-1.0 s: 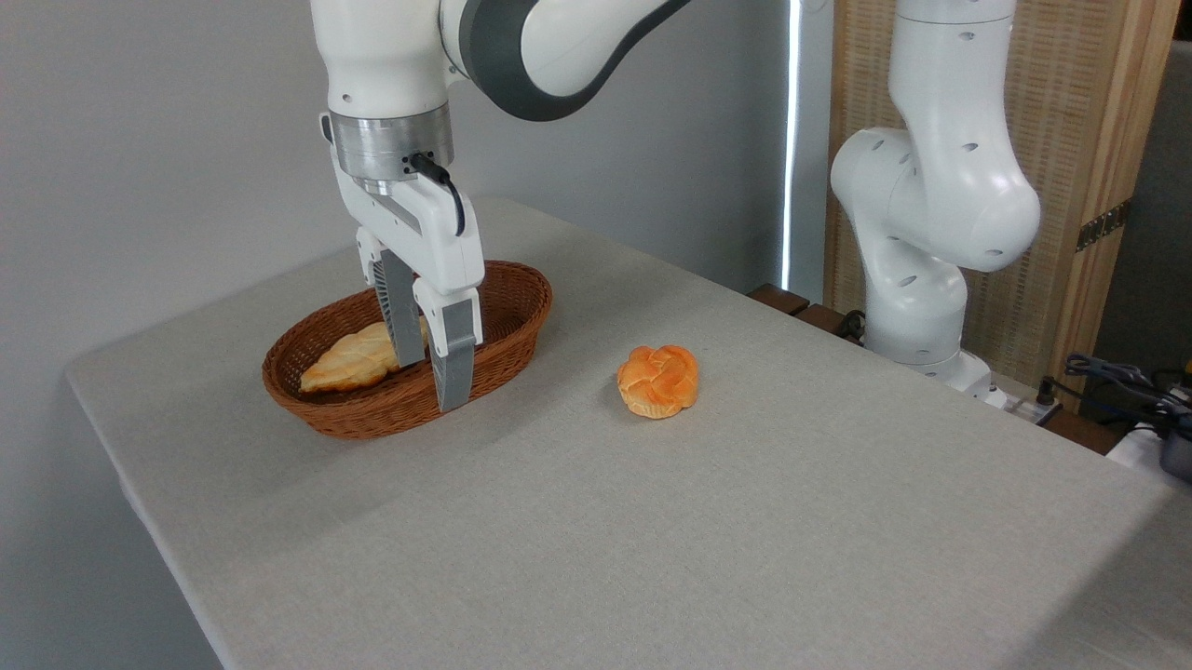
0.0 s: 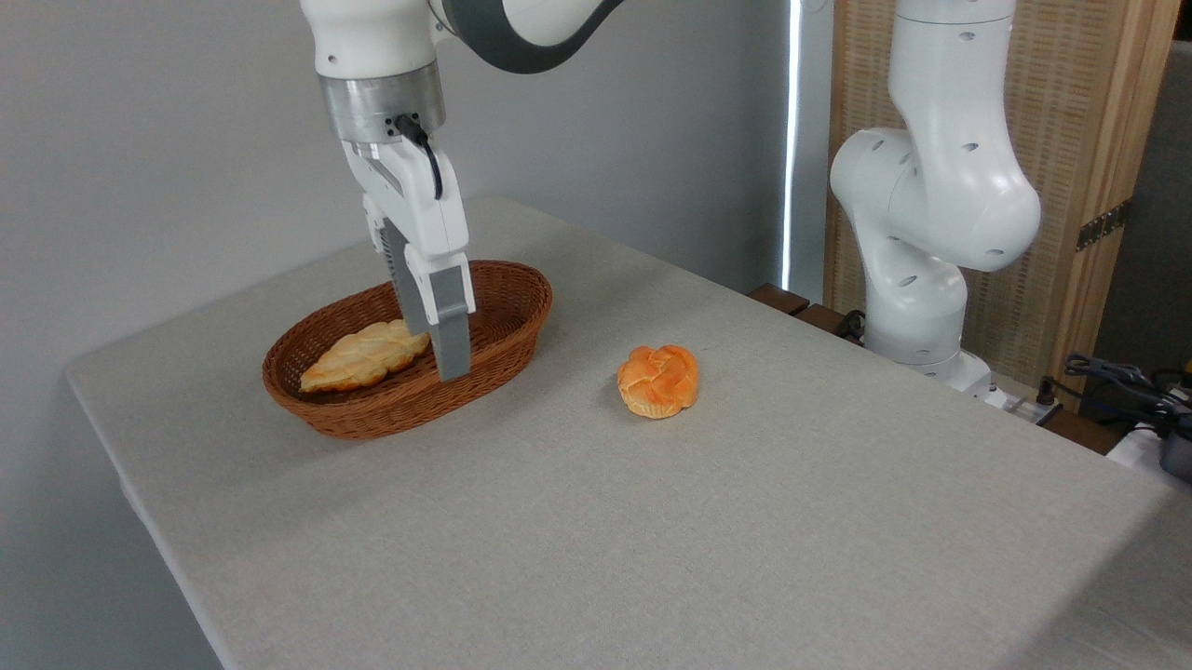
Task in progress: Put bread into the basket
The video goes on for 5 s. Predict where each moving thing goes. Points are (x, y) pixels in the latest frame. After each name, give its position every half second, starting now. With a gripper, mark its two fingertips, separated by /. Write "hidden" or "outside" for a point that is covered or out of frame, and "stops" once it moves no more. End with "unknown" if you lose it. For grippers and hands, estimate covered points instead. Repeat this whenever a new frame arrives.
round orange bread roll: (658, 381) (658, 381) (658, 381) (658, 381) (658, 381) (658, 381) (658, 381) (658, 380) (658, 380) (566, 337) (445, 307)
robot gripper: (454, 376)/(417, 333) (468, 381)/(430, 339) (477, 380)/(438, 339) (486, 374)/(447, 333) (579, 376)/(538, 339) (645, 396)/(605, 360) (657, 400)/(623, 367) (655, 399)/(626, 369) (654, 398)/(629, 370) (564, 350)/(538, 322) (443, 318)/(421, 289)

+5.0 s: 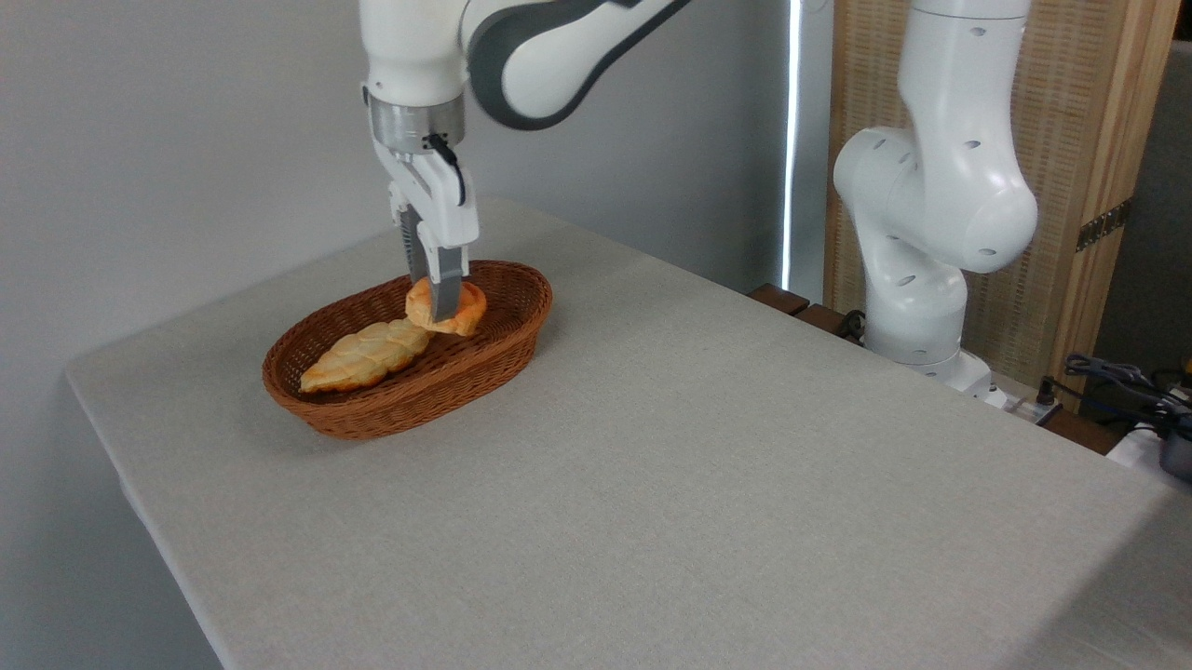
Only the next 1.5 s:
robot gripper: (443, 318)/(421, 289) (431, 325)/(404, 291) (419, 333)/(388, 294) (412, 337)/(378, 296)

